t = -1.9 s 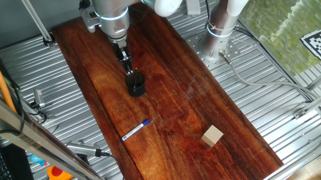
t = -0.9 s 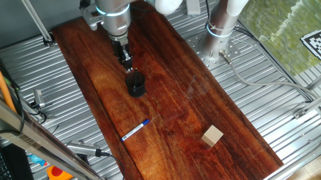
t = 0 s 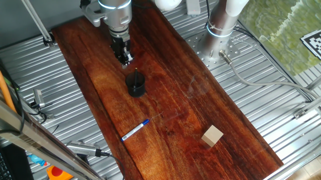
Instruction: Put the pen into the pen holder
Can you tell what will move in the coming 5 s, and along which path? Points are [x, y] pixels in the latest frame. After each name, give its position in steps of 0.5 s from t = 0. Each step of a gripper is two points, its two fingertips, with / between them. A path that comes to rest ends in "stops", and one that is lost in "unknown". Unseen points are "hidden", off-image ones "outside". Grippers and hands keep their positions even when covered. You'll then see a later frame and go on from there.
gripper: [124, 67]/[124, 67] [124, 66]/[124, 66] [124, 66]/[124, 66] [124, 67]/[124, 67] [121, 69]/[120, 68] [120, 75]/[115, 69] [118, 81]/[113, 75] [116, 89]/[111, 83] [118, 97]/[113, 90] [121, 100]/[116, 94] [121, 101]/[116, 95]

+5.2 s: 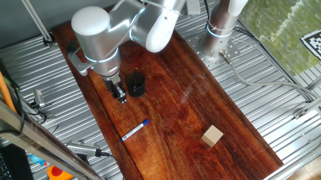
gripper: [121, 101]/[116, 95] [120, 100]/[117, 97] [120, 99]/[118, 97] [119, 98]/[119, 98] [120, 99]/[119, 99] [131, 107]/[124, 102] [141, 115]/[135, 109] [145, 122]/[139, 116] [145, 123]/[139, 117] [143, 125]/[139, 121] [141, 127]/[138, 124]

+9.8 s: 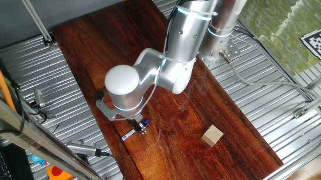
white marker pen with blue cap: [135, 130] [135, 130] [135, 130] [135, 130] [136, 130] [135, 127] [134, 116] [136, 103] [143, 93] [149, 85] [151, 80]
gripper: [140, 131]/[134, 125] [142, 131]/[136, 125] [144, 129]/[138, 123] [143, 127]/[140, 124] [142, 126]/[141, 124] [142, 124]/[140, 122] [140, 113]/[138, 111] [143, 98]/[141, 96] [149, 85]/[147, 84] [156, 79]/[154, 77] [157, 73]/[155, 72]

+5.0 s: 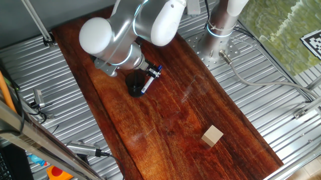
white marker pen with blue cap: [151, 80] [150, 75] [146, 73] [142, 72] [139, 74] [139, 76] [138, 80] stops
gripper: [157, 73]/[155, 72] [156, 69]/[154, 67] [152, 65]/[150, 63] [146, 64]/[144, 63] [144, 66]/[141, 65] [142, 67]/[140, 66] [144, 68]/[139, 65] stops

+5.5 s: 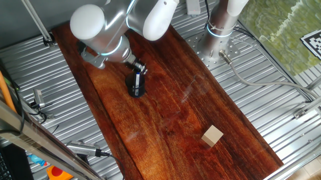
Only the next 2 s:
gripper: [141, 74]/[136, 70] [128, 91]/[128, 91] [122, 98]/[122, 98] [119, 93]/[119, 93] [119, 93]/[119, 93]

